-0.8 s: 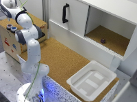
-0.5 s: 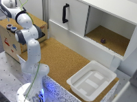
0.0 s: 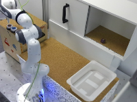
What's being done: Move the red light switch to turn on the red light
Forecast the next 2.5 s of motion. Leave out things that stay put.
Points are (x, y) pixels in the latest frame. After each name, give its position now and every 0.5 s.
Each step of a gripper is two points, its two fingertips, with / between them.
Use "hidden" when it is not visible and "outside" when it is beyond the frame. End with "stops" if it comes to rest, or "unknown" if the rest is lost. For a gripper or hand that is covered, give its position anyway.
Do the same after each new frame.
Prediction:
gripper: (9, 20)/(9, 20) (9, 22)/(9, 22) (9, 18)/(9, 18) (18, 17)/(13, 17) (30, 20)/(22, 20) (45, 27)/(38, 26)

